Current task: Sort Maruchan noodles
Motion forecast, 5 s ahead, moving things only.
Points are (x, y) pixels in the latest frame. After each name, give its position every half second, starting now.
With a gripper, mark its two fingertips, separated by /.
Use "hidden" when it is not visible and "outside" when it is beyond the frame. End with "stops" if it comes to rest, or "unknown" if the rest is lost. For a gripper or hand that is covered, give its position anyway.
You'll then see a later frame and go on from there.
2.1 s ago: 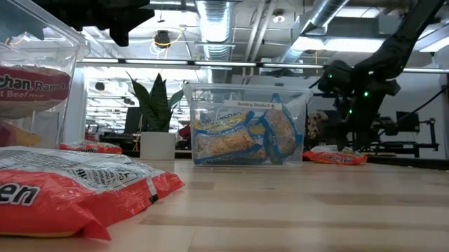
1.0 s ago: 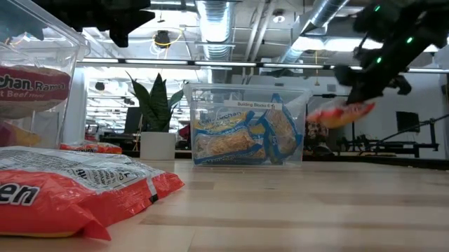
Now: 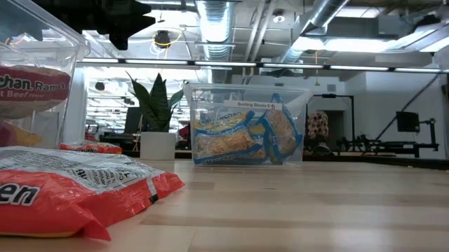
robot's left gripper: (155, 19)/(151, 9) (155, 20)/(152, 11) (155, 20)/(152, 11) (155, 20)/(152, 11) (155, 20)/(152, 11) (155, 41)/(155, 35) (121, 92)/(129, 92) (101, 135)/(108, 138) (97, 146)/(105, 150) (100, 149)/(100, 149) (110, 113)/(110, 113)
robot's right gripper: outside outside outside outside (355, 9)/(354, 13) (336, 82)/(339, 83) (335, 100)/(347, 103) stops

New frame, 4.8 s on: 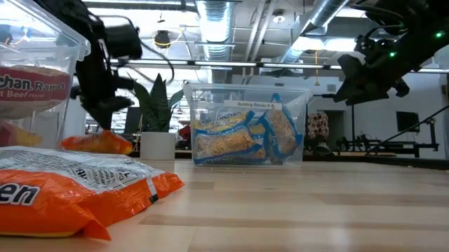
orange ramen packet: (97, 143) (97, 146) (96, 149) (96, 150) (99, 150) (102, 148) (119, 113) (143, 71) (189, 15) hidden hidden
robot's left gripper: (109, 131)/(109, 131) (109, 101)/(109, 101) (107, 119)/(110, 120) (106, 137)/(112, 141) (99, 151)/(106, 155) (101, 153)/(102, 154) (114, 107)/(114, 107) (146, 52)/(146, 52) outside outside outside

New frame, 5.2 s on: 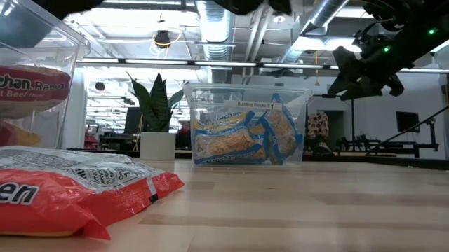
orange ramen packet: (72, 191) (72, 191) (72, 191) (72, 191) (72, 191) (72, 191) (72, 191) (72, 191) (80, 187) (119, 167) (273, 165)
robot's right gripper: (327, 93)/(340, 98) (327, 93)/(340, 98) (327, 93)/(340, 98) (328, 93)/(341, 98) (328, 94)/(341, 99) (308, 84)/(319, 91) (245, 18)/(244, 28) (177, 84)/(177, 84) (100, 151)/(100, 151) (197, 207)/(197, 207) (329, 182)/(329, 182)

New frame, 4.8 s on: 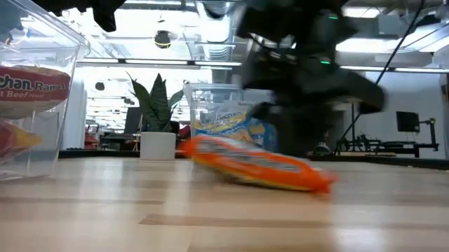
orange ramen packet: (255, 165) (308, 166) (346, 167) (344, 166) (346, 151) (351, 137) hidden hidden hidden hidden hidden
robot's left gripper: outside outside outside outside outside outside outside outside outside outside (128, 13)/(128, 13)
robot's right gripper: (289, 187)/(289, 187) (353, 153)/(353, 153) (339, 118)/(338, 121) (341, 160)/(347, 163) (348, 176)/(352, 175) (355, 64)/(354, 65) outside outside outside (370, 23)/(368, 25) (369, 28)/(369, 28)

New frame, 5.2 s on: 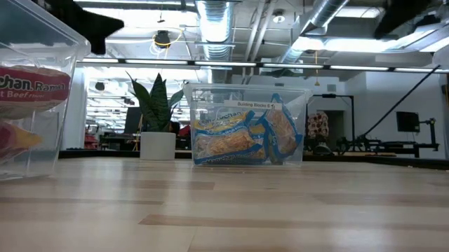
robot's left gripper: (123, 20)/(123, 20) (116, 46)/(116, 46) (113, 47)/(113, 47) (114, 50)/(114, 50) (114, 52)/(114, 52) (108, 63)/(108, 63) (112, 55)/(112, 55) (108, 79)/(108, 79) (107, 64)/(107, 64) (107, 60)/(107, 60) (107, 60)/(107, 60)
robot's right gripper: (374, 36)/(374, 36) (347, 56)/(347, 56) (325, 63)/(325, 63) (355, 61)/(354, 61) (355, 66)/(355, 66) (355, 68)/(355, 68) (355, 68)/(355, 69) (355, 68)/(355, 69) (355, 68)/(355, 68) (356, 61)/(355, 62) (356, 61)/(355, 62)

